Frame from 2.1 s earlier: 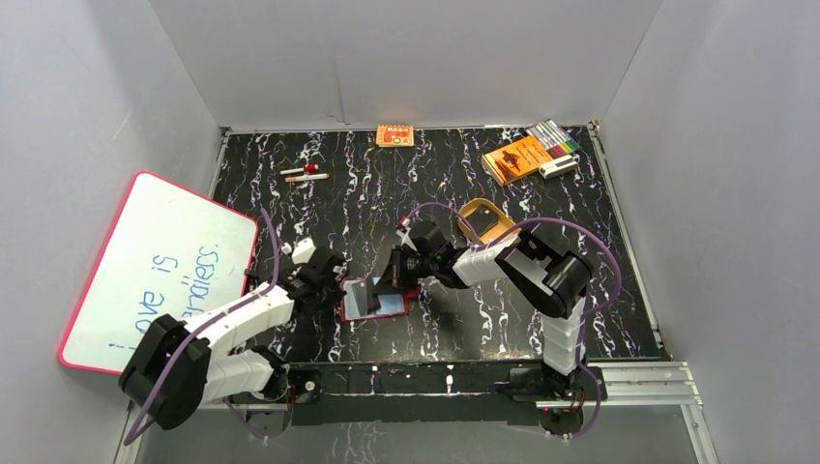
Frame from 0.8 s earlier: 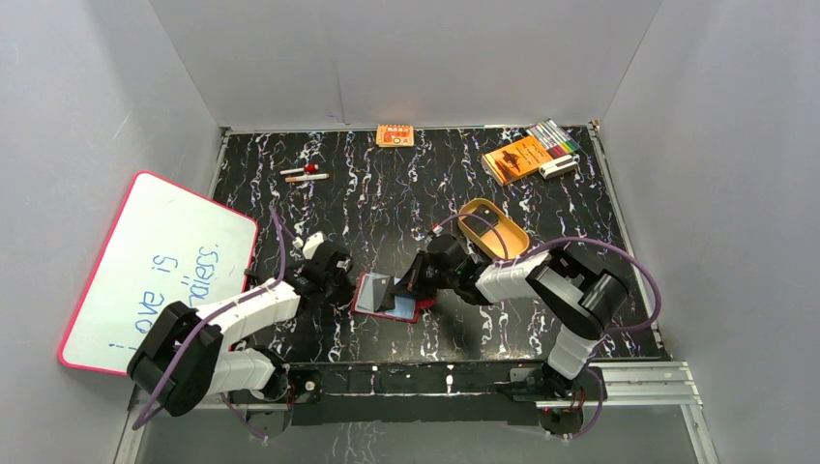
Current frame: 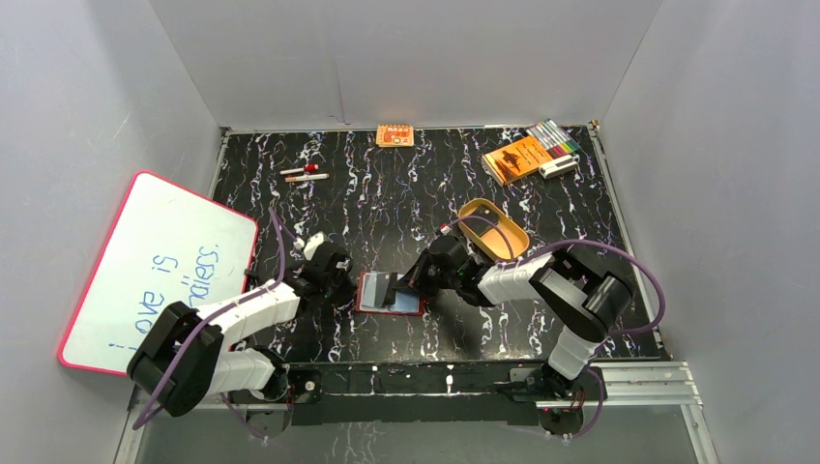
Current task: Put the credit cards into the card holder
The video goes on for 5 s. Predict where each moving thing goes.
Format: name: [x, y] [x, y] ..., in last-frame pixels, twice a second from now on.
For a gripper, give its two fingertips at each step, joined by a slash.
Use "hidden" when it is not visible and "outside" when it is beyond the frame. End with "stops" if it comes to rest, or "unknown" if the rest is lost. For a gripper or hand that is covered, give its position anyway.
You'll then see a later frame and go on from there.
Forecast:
red card holder: [391, 294] [393, 294] [398, 294] [407, 294] stops
robot's right gripper: [395, 286]/[395, 286] [388, 288]/[388, 288] [384, 285]/[394, 290] [402, 272]/[423, 277] [482, 222]/[497, 236] [485, 218]/[497, 235] [482, 221]/[492, 235] [485, 225]/[491, 233] [486, 224]/[495, 235] [486, 224]/[492, 232] [489, 225]/[491, 228]

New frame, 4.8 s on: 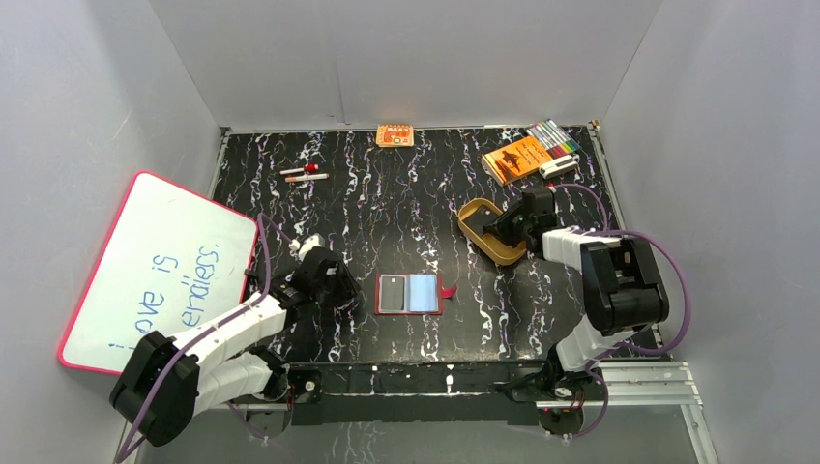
black credit card: [482, 220] [482, 220] [482, 220] [482, 220] [482, 220] [484, 220] [486, 214] [487, 205] [488, 197] [448, 263] [443, 290]
robot's left gripper: [344, 295]/[358, 287] [344, 295]/[358, 288] [344, 296]/[358, 288] [344, 296]/[358, 289] [344, 296]/[358, 289] [344, 296]/[358, 289] [344, 296]/[358, 289] [344, 294]/[357, 287] [344, 293]/[358, 286] [372, 282]/[386, 277] [375, 288]/[387, 283]
robot's right gripper: [487, 225]/[490, 229] [492, 227]/[494, 229] [488, 223]/[496, 234] [487, 225]/[492, 231] [489, 226]/[491, 228] [492, 226]/[492, 226] [493, 222]/[493, 222] [503, 199]/[503, 199] [483, 194]/[483, 194] [453, 276]/[453, 276] [450, 287]/[450, 287]

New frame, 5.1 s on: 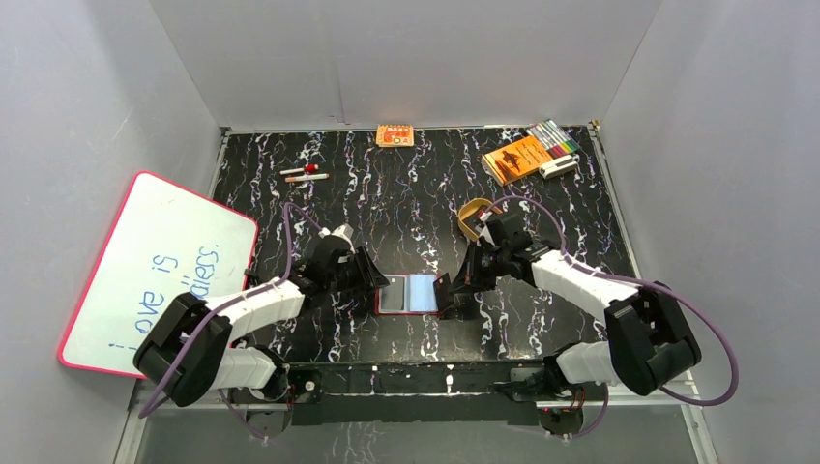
black credit card: [443, 292] [442, 295] [436, 294] [429, 294] [422, 303] [413, 303] [415, 294] [417, 286] [410, 285] [409, 291] [406, 296]
robot's left gripper: [376, 287]/[387, 282] [377, 286]/[388, 281] [380, 287]/[391, 282] [384, 284]/[400, 278] [393, 285]/[410, 280] [388, 284]/[407, 279] [387, 285]/[391, 284] [363, 279]/[374, 276] [374, 282]/[380, 280] [369, 288]/[374, 286] [361, 290]/[367, 288]
robot's right gripper: [450, 289]/[450, 289] [449, 292]/[449, 292] [441, 291]/[441, 291] [434, 290]/[434, 290] [426, 295]/[426, 295] [417, 297]/[417, 297] [422, 289]/[422, 289] [424, 283]/[424, 283] [417, 283]/[417, 283] [416, 291]/[416, 291] [412, 294]/[412, 294]

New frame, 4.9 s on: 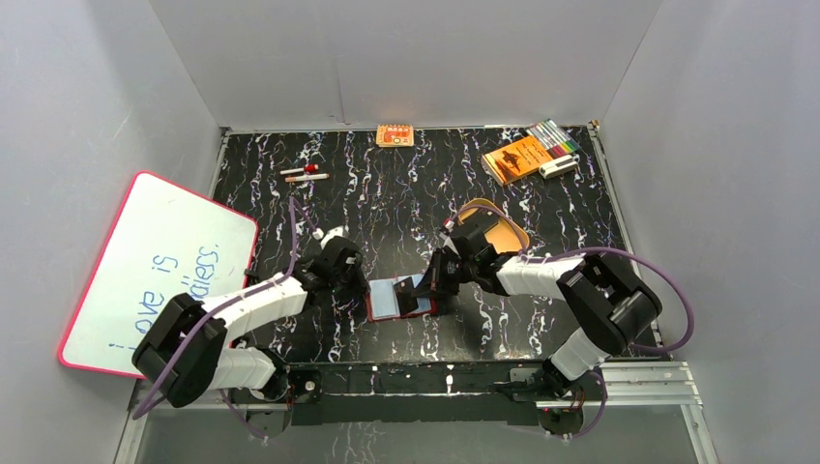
black credit card: [406, 296] [403, 296] [403, 296] [406, 295] [406, 293] [405, 291] [405, 293] [401, 295] [396, 296] [391, 296] [388, 296]
robot's right gripper: [413, 294]/[413, 294] [409, 293]/[409, 293] [409, 294]/[409, 294] [415, 293]/[415, 293] [413, 292]/[413, 292] [410, 289]/[410, 289] [411, 293]/[411, 293] [409, 294]/[409, 294] [403, 296]/[403, 296] [399, 295]/[406, 299] [392, 294]/[402, 299]

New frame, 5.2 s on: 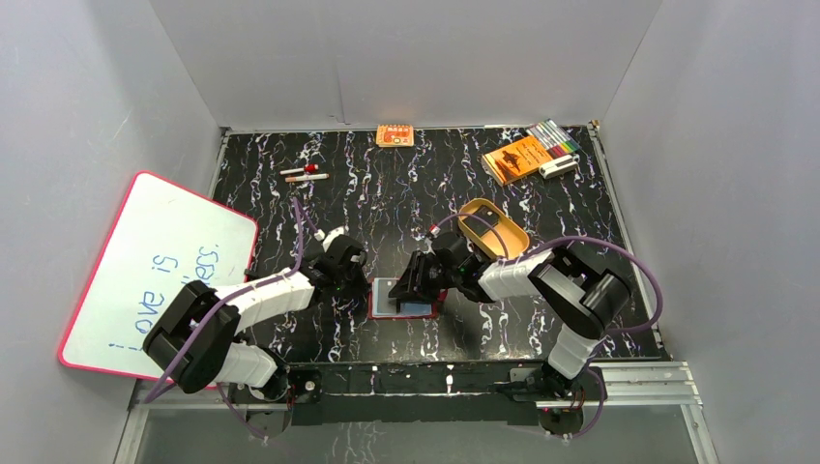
robot's left gripper: [367, 288]/[369, 287] [367, 288]/[369, 287] [356, 293]/[363, 290] [338, 287]/[362, 276] [333, 289]/[358, 277] [352, 291]/[373, 283] [353, 303]/[373, 296] [359, 303]/[373, 297] [352, 303]/[364, 298] [349, 290]/[364, 284] [347, 292]/[360, 287]
robot's right gripper: [389, 294]/[399, 299] [385, 295]/[396, 300] [397, 279]/[418, 281] [438, 280]/[455, 281] [440, 285]/[447, 285] [449, 281]/[449, 281] [432, 277]/[432, 277] [403, 283]/[403, 283] [381, 286]/[404, 284] [421, 288]/[434, 287] [406, 298]/[412, 298]

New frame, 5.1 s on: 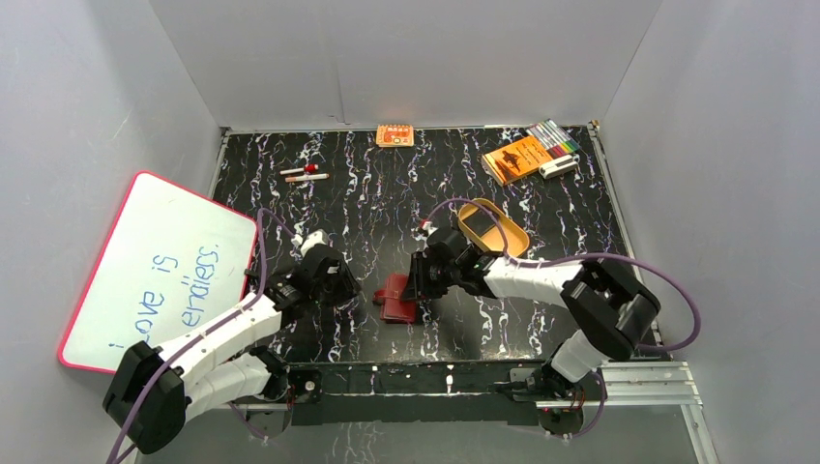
red card holder: [400, 299] [395, 298] [393, 297] [393, 297] [393, 297] [394, 295] [395, 295] [394, 294] [402, 244] [418, 174] [428, 177]
robot's left gripper: [346, 292]/[359, 287] [347, 294]/[358, 290] [381, 288]/[387, 286] [380, 293]/[384, 292] [379, 294]/[382, 292] [380, 293]/[383, 292] [380, 293]/[383, 292] [380, 293]/[382, 292] [346, 248]/[373, 234] [336, 199]/[362, 185] [377, 201]/[395, 185]
robot's right gripper: [401, 297]/[407, 297] [394, 297]/[399, 298] [393, 297]/[398, 297] [390, 295]/[404, 296] [401, 301]/[420, 303] [396, 300]/[410, 305] [393, 299]/[401, 303] [392, 301]/[393, 302] [391, 255]/[392, 255] [435, 183]/[436, 182] [439, 170]/[440, 169]

